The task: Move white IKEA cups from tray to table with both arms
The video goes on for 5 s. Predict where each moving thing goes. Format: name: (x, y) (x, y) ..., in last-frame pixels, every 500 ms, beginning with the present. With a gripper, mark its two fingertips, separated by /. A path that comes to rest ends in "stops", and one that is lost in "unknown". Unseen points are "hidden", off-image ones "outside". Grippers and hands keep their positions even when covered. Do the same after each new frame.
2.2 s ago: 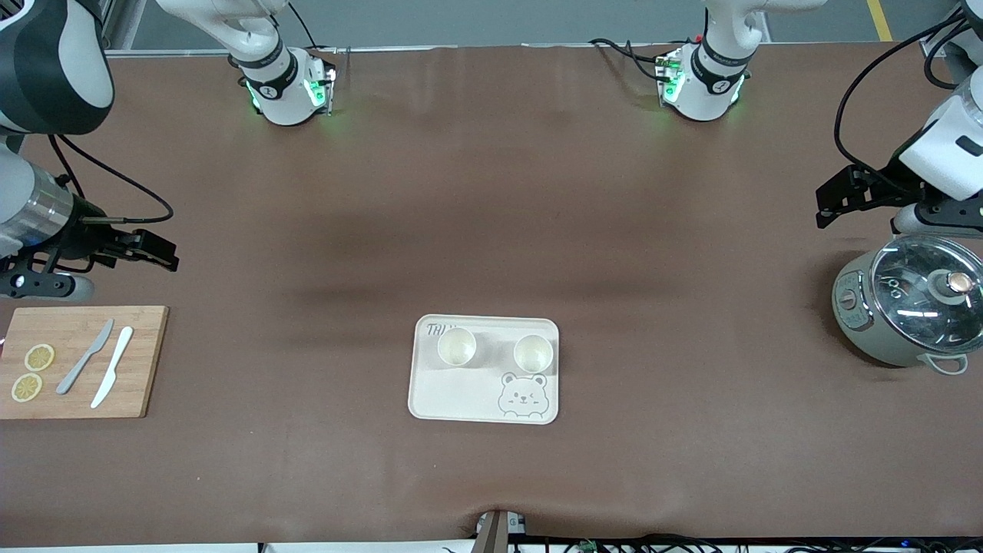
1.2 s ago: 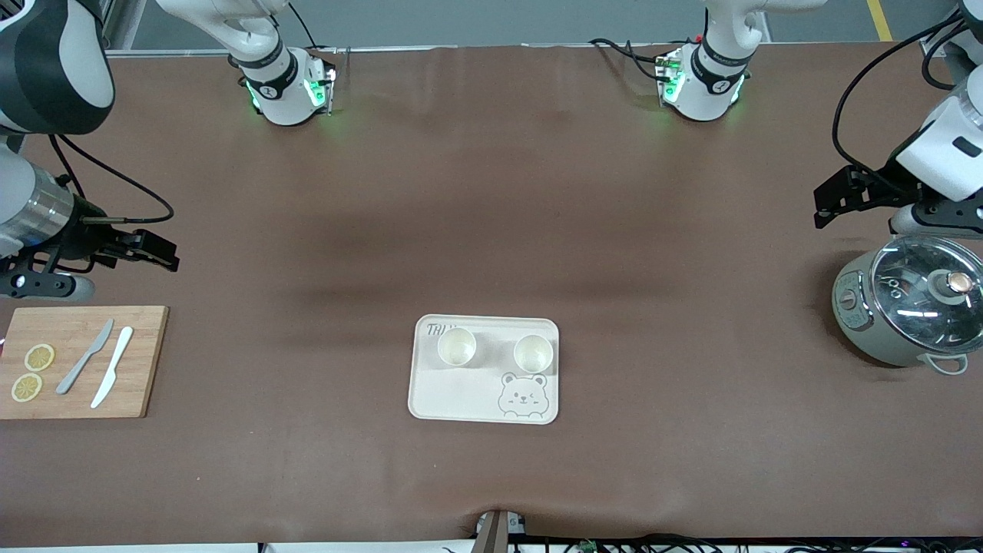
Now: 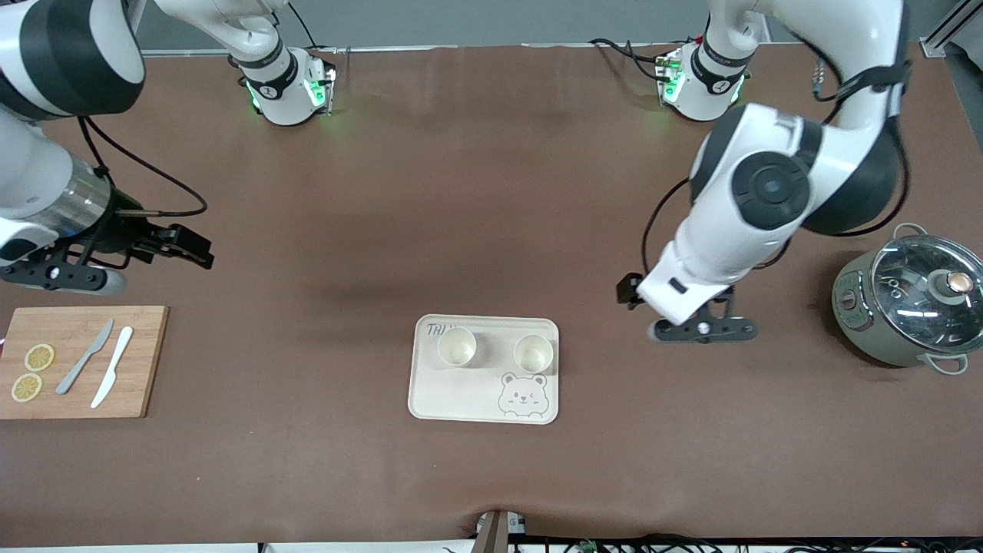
white cup: (533, 353) (533, 353) (533, 353) (533, 353) (533, 353) (533, 353) (533, 353) (533, 353) (536, 354) (566, 352) (646, 339)
robot's left gripper: (630, 305)/(686, 304) (571, 324)/(621, 325) (554, 341)/(600, 343) (542, 352)/(587, 354) (531, 356)/(574, 358) (529, 360)/(571, 363) (530, 364)/(563, 361) (541, 362)/(544, 362) (543, 364)/(545, 364) (568, 354)/(570, 353) (658, 341)/(660, 341)
robot's right gripper: (155, 258)/(210, 263) (215, 270)/(268, 278) (294, 297)/(342, 308) (349, 320)/(393, 331) (389, 328)/(431, 339) (401, 337)/(442, 347) (410, 340)/(450, 349) (420, 342)/(459, 350) (423, 346)/(455, 352) (437, 351)/(439, 352) (436, 352)/(437, 353)

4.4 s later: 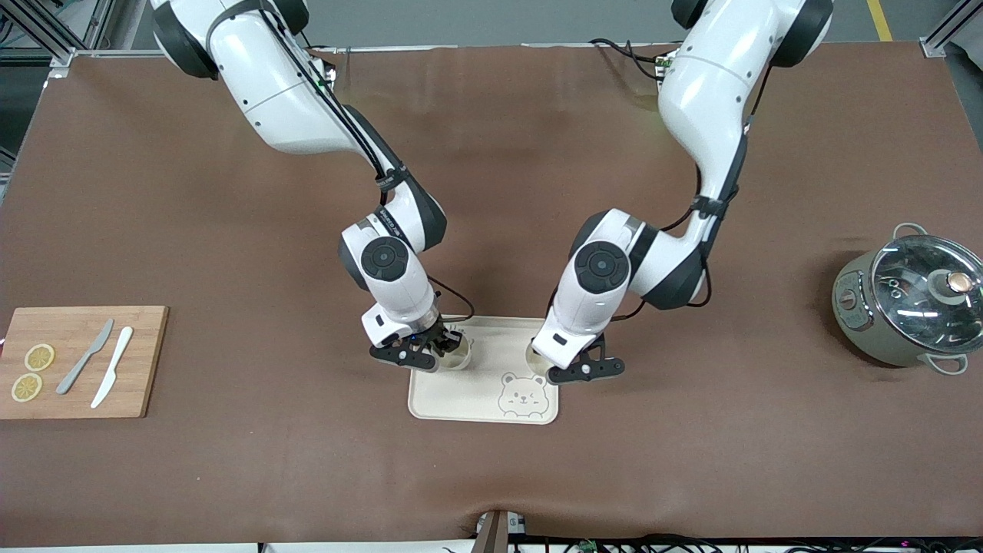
white cup: (453, 349) (451, 349) (447, 350) (402, 331) (340, 315) (261, 304) (208, 307) (221, 319) (236, 328) (246, 336) (250, 341)
white cup: (545, 355) (625, 342) (704, 330) (734, 304) (750, 282) (749, 269) (739, 274) (726, 285) stops
robot's left gripper: (558, 357)/(559, 357) (631, 343)/(633, 342) (722, 333)/(724, 333) (755, 314)/(757, 314) (771, 285)/(773, 285) (764, 276)/(766, 276) (753, 280)/(755, 280) (738, 291)/(739, 291) (731, 294)/(733, 294) stops
robot's right gripper: (434, 350)/(443, 352) (436, 352)/(437, 353) (437, 355)/(439, 355) (405, 336)/(406, 336) (324, 318)/(326, 318) (245, 306)/(247, 306) (188, 314)/(190, 314) (206, 327)/(208, 327) (224, 335)/(225, 335) (234, 343)/(235, 343) (238, 348)/(240, 348)

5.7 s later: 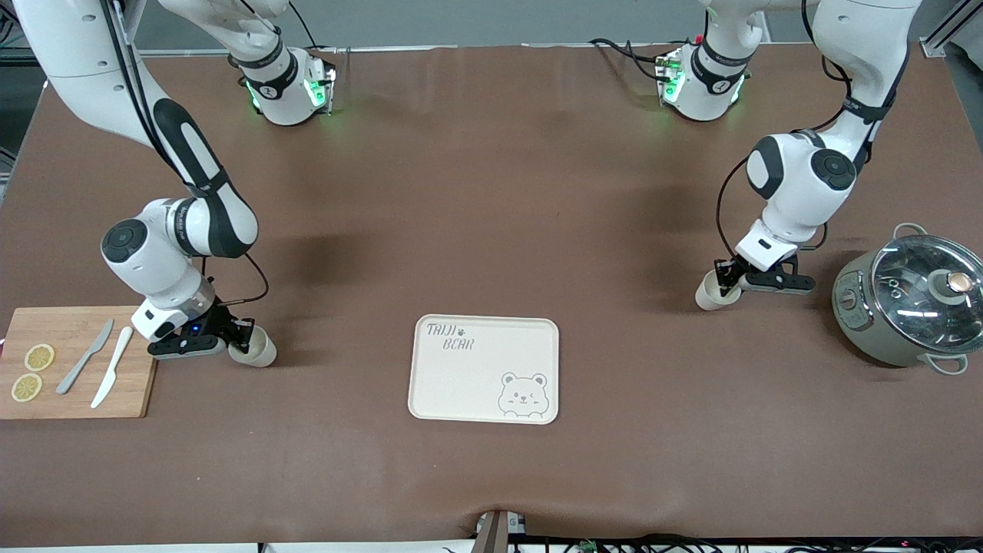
robot's left gripper: (722, 295)/(733, 296) (713, 293)/(745, 296) (714, 293)/(748, 297) (729, 288)/(773, 295) (753, 291)/(803, 293) (763, 270)/(820, 271) (787, 243)/(850, 244) (808, 217)/(874, 221) (818, 215)/(885, 221) (821, 203)/(890, 213) (821, 200)/(889, 210)
robot's right gripper: (238, 350)/(245, 350) (231, 351)/(250, 349) (217, 350)/(258, 345) (216, 350)/(257, 345) (203, 340)/(245, 335) (179, 331)/(224, 325) (139, 309)/(188, 301) (87, 276)/(141, 268) (82, 270)/(137, 265) (90, 268)/(146, 264) (90, 268)/(146, 264)

